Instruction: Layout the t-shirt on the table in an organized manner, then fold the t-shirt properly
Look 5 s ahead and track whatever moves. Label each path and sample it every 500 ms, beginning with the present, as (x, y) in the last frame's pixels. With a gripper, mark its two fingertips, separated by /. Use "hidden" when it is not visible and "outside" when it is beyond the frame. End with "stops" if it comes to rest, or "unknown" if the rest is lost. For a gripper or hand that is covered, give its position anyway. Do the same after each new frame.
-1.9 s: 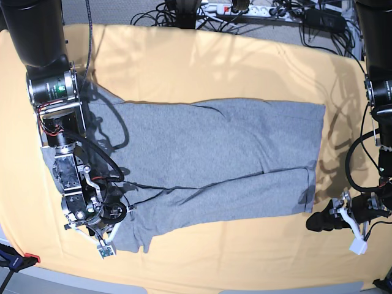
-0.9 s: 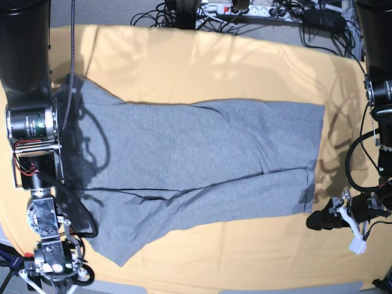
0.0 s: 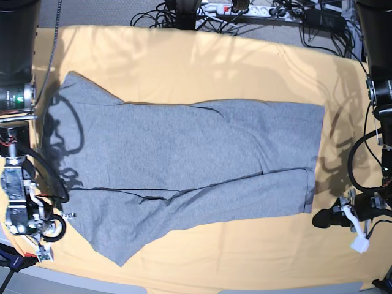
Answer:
robot's left gripper: (317, 224)/(317, 224) (324, 223)/(324, 223) (323, 223)/(323, 223) (323, 223)/(323, 223) (323, 223)/(323, 223) (323, 223)/(323, 223) (323, 224)/(323, 224) (331, 223)/(331, 223) stops
robot's right gripper: (55, 225)/(55, 225) (60, 210)/(59, 210) (74, 152)/(74, 153) (84, 87)/(83, 88) (97, 66)/(97, 67) (89, 84)/(88, 84) (65, 135)/(64, 136) (106, 96)/(105, 97) (91, 91)/(91, 92) (98, 92)/(97, 93) (70, 150)/(70, 151)

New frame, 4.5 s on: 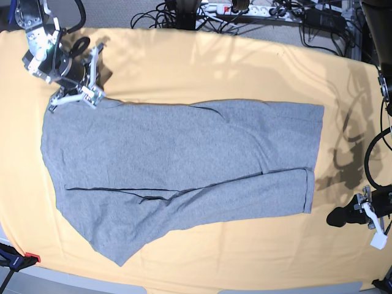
robot's left gripper: (331, 223)/(331, 223) (331, 223)/(331, 223) (330, 223)/(330, 223) (329, 220)/(329, 220) (325, 208)/(325, 208) stops
robot's right gripper: (98, 92)/(97, 93) (70, 150)/(70, 151) (73, 158)/(64, 162) (75, 145)/(47, 147) (78, 145)/(61, 142) (75, 140)/(73, 140) (80, 145)/(74, 146) (83, 144)/(75, 146) (80, 141)/(78, 142) (81, 151)/(79, 152) (81, 144)/(80, 144)

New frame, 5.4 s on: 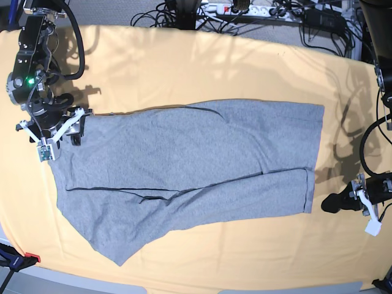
grey t-shirt: (176, 167) (177, 167) (177, 167) (176, 167) (176, 167) (176, 166) (176, 166) (173, 163) (166, 158) (162, 155) (163, 154)
robot's right gripper: (81, 147)/(62, 150) (75, 141)/(74, 141) (74, 146)/(72, 147) (86, 135)/(84, 136) (115, 133)/(114, 134) (71, 170)/(69, 171) (71, 159)/(70, 160) (65, 117)/(63, 118) (45, 90)/(43, 90) (74, 64)/(73, 65) (100, 55)/(99, 57)

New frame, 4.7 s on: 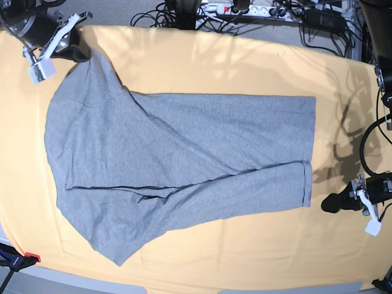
robot's left gripper: (325, 209)/(325, 209) (325, 207)/(325, 207) (340, 200)/(340, 200) (347, 197)/(347, 197) (347, 197)/(347, 197) (346, 192)/(346, 192) (353, 191)/(353, 191) (328, 172)/(328, 172) (347, 144)/(347, 144) (320, 124)/(313, 121) (321, 120)/(309, 118)
robot's right gripper: (92, 59)/(91, 60) (100, 54)/(80, 70) (76, 103)/(52, 112) (73, 108)/(58, 106) (69, 105)/(55, 100) (79, 100)/(78, 100) (78, 103)/(77, 103) stops

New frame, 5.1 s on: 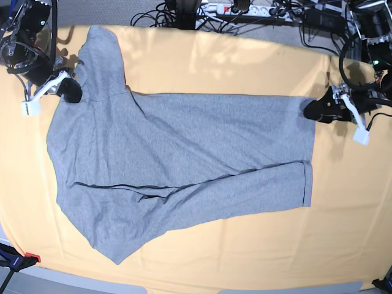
grey t-shirt: (162, 153) (161, 152) (160, 151) (161, 150) (165, 144) (168, 134) (168, 128) stops
robot's left gripper: (319, 120)/(308, 118) (311, 120)/(301, 118) (310, 122)/(310, 122) (340, 138)/(340, 137) (332, 121)/(331, 121) (349, 111)/(349, 111) (347, 109)/(346, 109) (354, 119)/(341, 113) (364, 178)/(347, 179) (340, 176)/(322, 182) (316, 177)/(295, 177)
robot's right gripper: (80, 103)/(79, 103) (80, 103)/(79, 103) (72, 104)/(71, 105) (59, 105)/(58, 105) (71, 92)/(70, 92) (60, 78)/(59, 78) (62, 67)/(60, 68) (67, 74)/(52, 83) (51, 106)/(36, 114) stops

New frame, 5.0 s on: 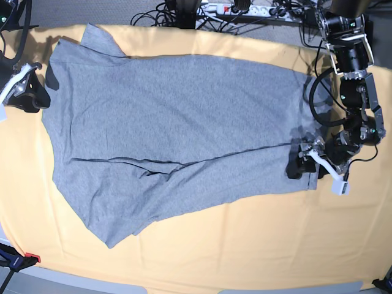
grey t-shirt: (170, 126) (170, 126) (172, 129) (177, 136) (179, 139) (178, 138) (178, 137) stops
robot's left gripper: (316, 177)/(295, 177) (312, 184)/(311, 184) (319, 224)/(318, 224) (330, 244)/(330, 244) (330, 252)/(330, 253) (348, 238)/(321, 243) (351, 230)/(325, 234) (356, 228)/(330, 231) stops
robot's right gripper: (49, 107)/(39, 113) (47, 108)/(40, 112) (46, 108)/(41, 111) (46, 108)/(41, 111) (46, 108)/(41, 111) (40, 134)/(24, 141) (62, 188)/(46, 191) (71, 217)/(59, 211) (77, 202)/(65, 196) (71, 202)/(69, 201) (49, 200)/(48, 199)

